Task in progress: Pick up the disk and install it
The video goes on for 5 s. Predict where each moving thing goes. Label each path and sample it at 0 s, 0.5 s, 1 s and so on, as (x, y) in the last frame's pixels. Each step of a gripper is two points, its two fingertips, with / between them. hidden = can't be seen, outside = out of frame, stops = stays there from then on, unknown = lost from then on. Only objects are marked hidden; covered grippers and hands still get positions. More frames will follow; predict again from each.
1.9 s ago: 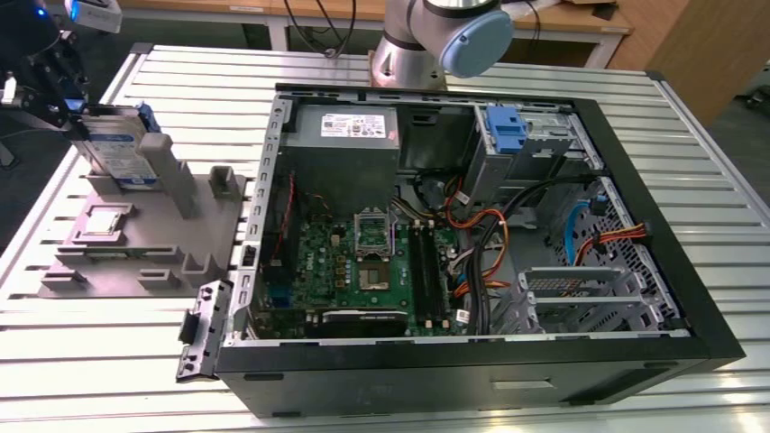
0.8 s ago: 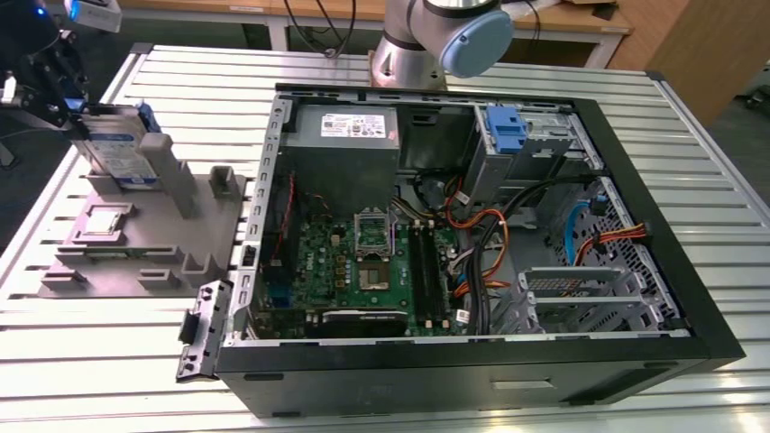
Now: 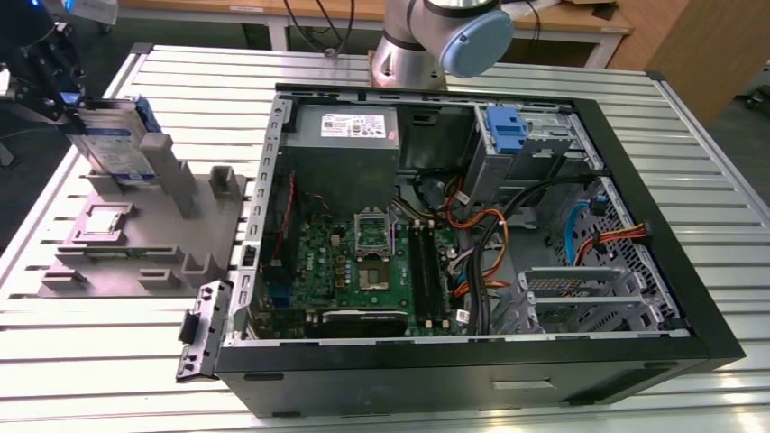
hard disk in blue caddy: (118, 141) (116, 138) (114, 135) (112, 132) (111, 130) (109, 127) (108, 124) (105, 120) stops
robot gripper: (81, 132)/(85, 123) (78, 129)/(82, 119) (75, 125)/(80, 116) (73, 122)/(78, 113) (72, 119)/(76, 110) (70, 117)/(75, 107) (68, 113)/(73, 104) (64, 108)/(69, 98) (62, 105)/(67, 95) stops

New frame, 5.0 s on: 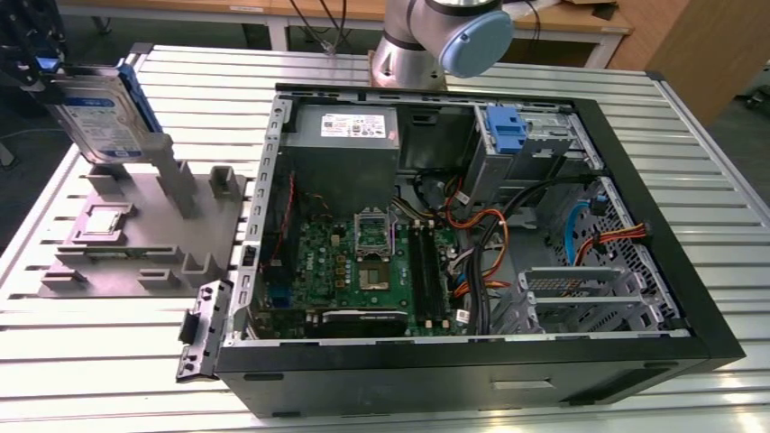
hard disk in blue caddy: (102, 115) (101, 114) (99, 113) (99, 111) (97, 108) (96, 105) (95, 103) stops
robot gripper: (60, 102)/(65, 93) (59, 101)/(64, 91) (58, 99)/(63, 89) (57, 97)/(62, 87) (55, 95)/(60, 85) (53, 91)/(58, 82) (52, 89)/(56, 79) stops

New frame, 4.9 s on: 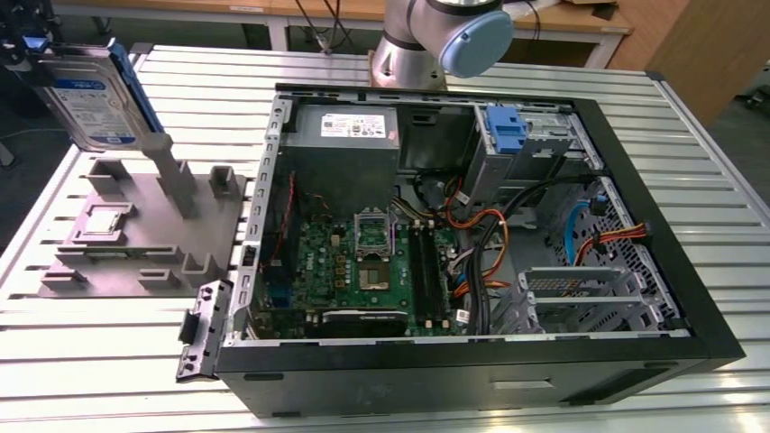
robot gripper: (49, 85)/(54, 76) (48, 84)/(53, 74) (48, 82)/(52, 72) (47, 80)/(51, 71) (45, 79)/(50, 69) (44, 77)/(49, 68) (43, 76)/(48, 66) stops

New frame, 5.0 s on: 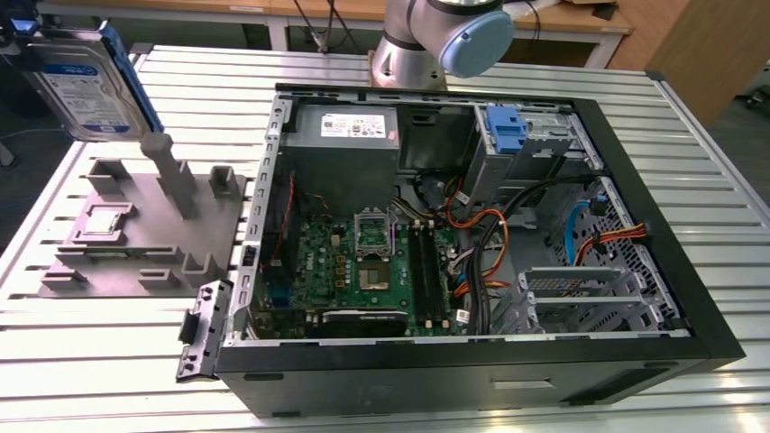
hard disk in blue caddy: (85, 87) (85, 85) (84, 83) (82, 81) (80, 78) (78, 73) (75, 69) (72, 64) (68, 58) (65, 52) (62, 47)
robot gripper: (40, 71)/(45, 61) (39, 69)/(44, 60) (38, 67)/(42, 58) (35, 65)/(40, 55) (33, 61)/(38, 52) (30, 56)/(34, 47) (26, 51)/(31, 41) (22, 44)/(27, 35) (18, 38)/(23, 28) (14, 31)/(18, 22) (9, 25)/(14, 15)

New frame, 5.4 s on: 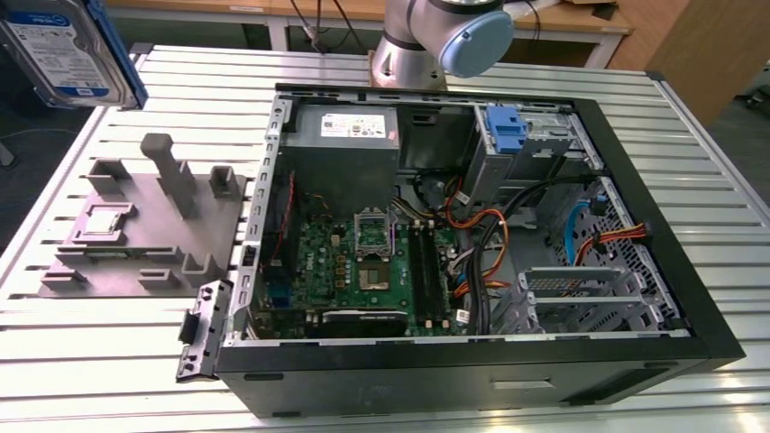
hard disk in blue caddy: (59, 42) (56, 37) (53, 32) (50, 26) (47, 21) (44, 16) (40, 12) (36, 7) (32, 2) stops

